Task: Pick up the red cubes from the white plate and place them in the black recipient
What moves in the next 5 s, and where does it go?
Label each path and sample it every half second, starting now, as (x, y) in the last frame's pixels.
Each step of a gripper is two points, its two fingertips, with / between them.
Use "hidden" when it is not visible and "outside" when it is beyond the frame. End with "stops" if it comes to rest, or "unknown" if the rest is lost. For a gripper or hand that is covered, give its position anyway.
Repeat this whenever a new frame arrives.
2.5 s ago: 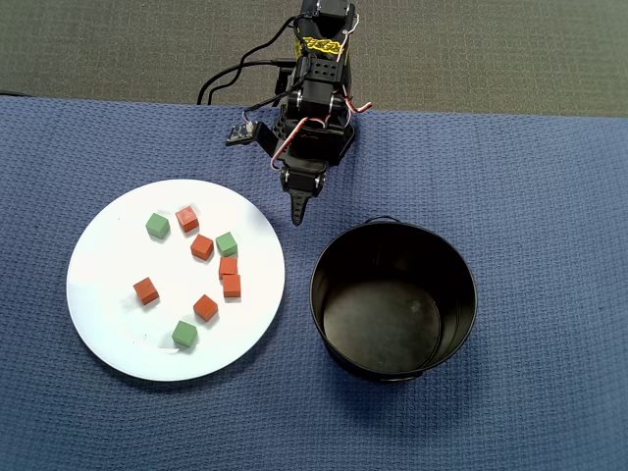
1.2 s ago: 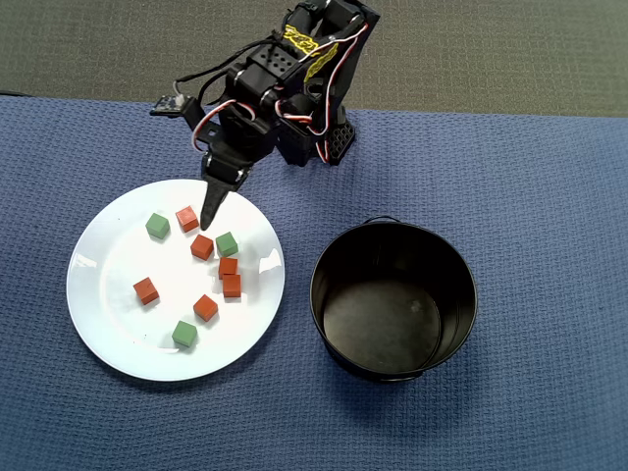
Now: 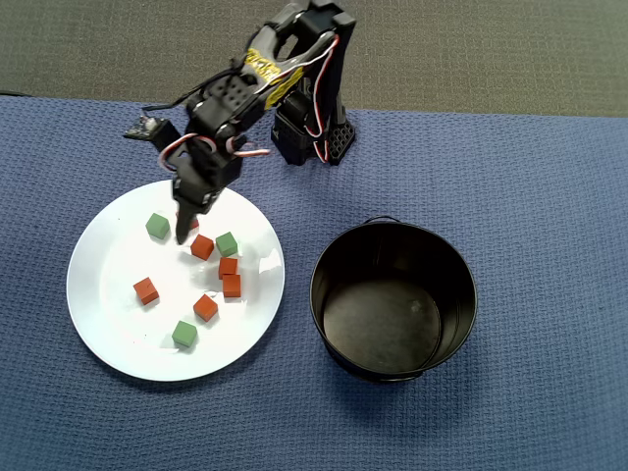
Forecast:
red cube: (202, 247) (193, 243) (185, 238) (191, 239) (284, 267) (419, 307) (380, 296) stops
gripper: (203, 219)/(189, 237) (200, 234)/(184, 253) (207, 243)/(204, 248) (178, 228)/(176, 231) (319, 277)/(319, 280) (359, 273)/(374, 301) (188, 255)/(176, 281) (169, 272)/(147, 291) (155, 276)/(133, 292) (156, 284)/(135, 300) (163, 294)/(152, 304)

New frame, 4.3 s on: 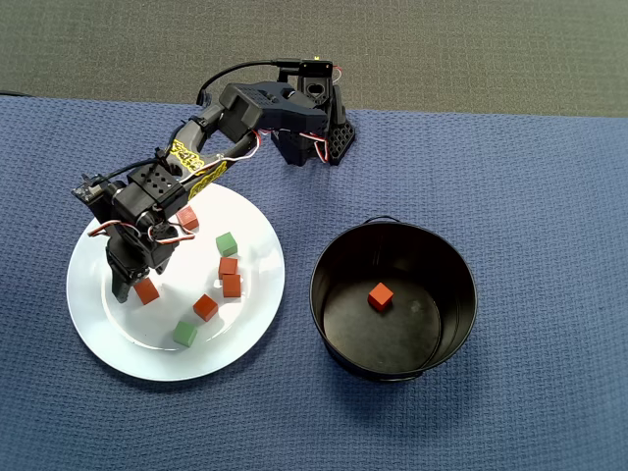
red cube: (146, 290) (146, 290) (146, 290) (147, 290) (148, 290) (146, 288) (191, 279) (332, 276) (433, 320) stops
gripper: (156, 279)/(134, 295) (161, 293)/(145, 307) (162, 294)/(146, 308) (152, 284)/(136, 296) (153, 285)/(142, 293) (153, 285)/(150, 287) (135, 260)/(131, 262) (320, 275)/(320, 278) (313, 293)/(323, 321) (246, 301)/(269, 321) (218, 298)/(242, 316)

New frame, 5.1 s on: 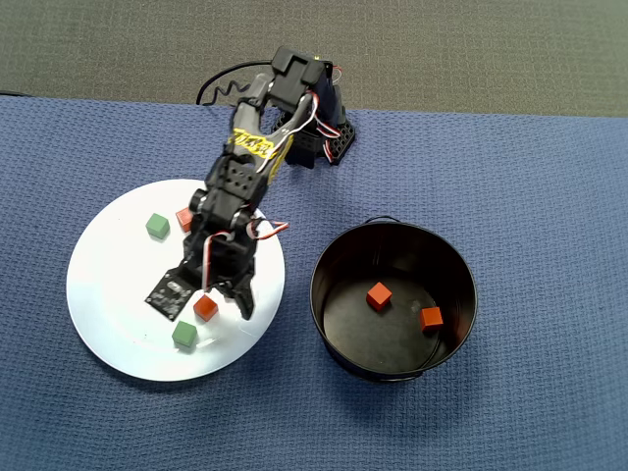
red cube: (205, 308) (205, 308) (201, 307) (196, 302) (304, 276) (358, 326) (362, 332) stops
gripper: (212, 298)/(236, 316) (195, 303)/(217, 321) (195, 307)/(209, 318) (185, 311)/(187, 313) (278, 282)/(281, 284) (361, 274)/(402, 288) (246, 292)/(253, 313) (222, 284)/(238, 301) (196, 305)/(210, 315) (220, 272)/(243, 280) (228, 260)/(257, 264)

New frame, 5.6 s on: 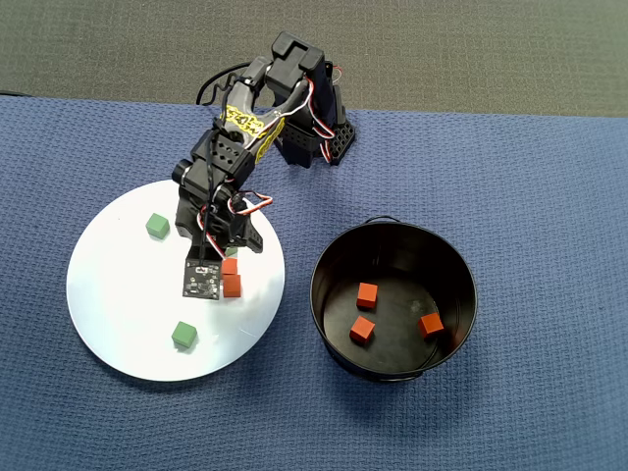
red cube: (430, 326) (430, 326) (430, 326) (430, 326) (430, 326) (430, 326) (430, 326) (428, 323) (424, 317) stops
red cube: (228, 268) (228, 268) (228, 268) (228, 268) (227, 268) (228, 272) (249, 280) (293, 299) (373, 336) (405, 351) (404, 351)
gripper: (215, 252)/(245, 255) (216, 250)/(245, 252) (209, 263)/(238, 266) (207, 270)/(235, 274) (211, 271)/(238, 275) (214, 271)/(218, 272) (226, 260)/(229, 261) (290, 302)/(294, 303) (384, 298)/(427, 315) (302, 312)/(340, 354) (250, 289)/(242, 325)

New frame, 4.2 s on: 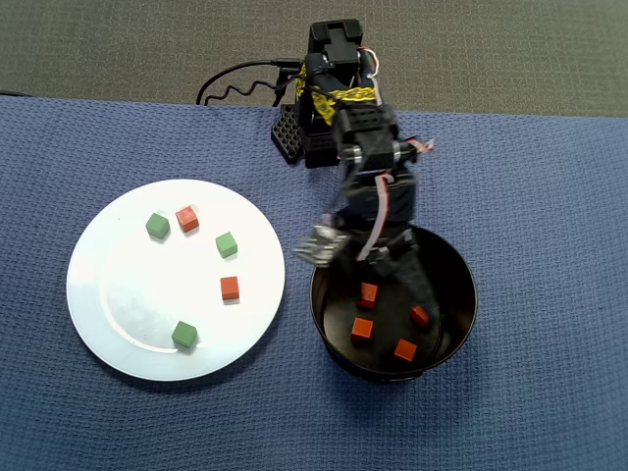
red cube: (230, 287) (230, 287) (230, 287) (230, 287) (230, 287) (230, 287) hidden hidden (239, 278) (301, 275) (395, 314)
gripper: (370, 301)/(428, 328) (279, 305)/(290, 355) (237, 285)/(227, 322) (237, 271)/(241, 307) (224, 268)/(233, 299) (222, 279)/(230, 308) (231, 279)/(238, 304) (233, 282)/(234, 287) (219, 277)/(220, 280) (302, 268)/(303, 271) (366, 267)/(400, 301)

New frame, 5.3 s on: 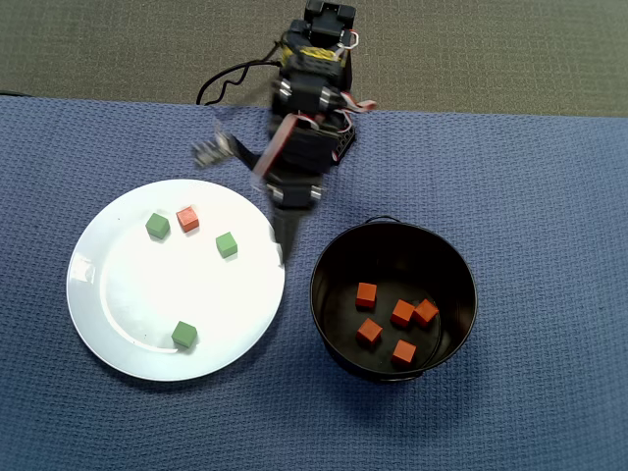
red cube: (366, 295) (366, 295) (366, 295) (366, 295) (366, 295) (366, 295) (366, 295) (366, 295) (366, 295) (360, 294) (350, 291)
red cube: (369, 332) (369, 332) (369, 332) (369, 332) (369, 332) (369, 332) (369, 332) (369, 332) (369, 332) (362, 339) (352, 350)
red cube: (402, 313) (402, 313) (402, 313) (402, 313) (402, 313) (402, 313) (402, 313) (402, 313) (402, 313) (407, 321) (414, 333)
red cube: (187, 219) (187, 219) (187, 219) (187, 219) (187, 219) (187, 219) (183, 215) (171, 211) (242, 236) (353, 266) (392, 280)
gripper: (286, 250)/(292, 266) (218, 214)/(218, 214) (189, 201)/(189, 201) (181, 200)/(183, 223) (179, 206)/(198, 236) (180, 210)/(195, 237) (179, 211)/(181, 216) (168, 209)/(169, 212) (225, 240)/(225, 242) (366, 262)/(374, 269) (324, 256)/(342, 284)

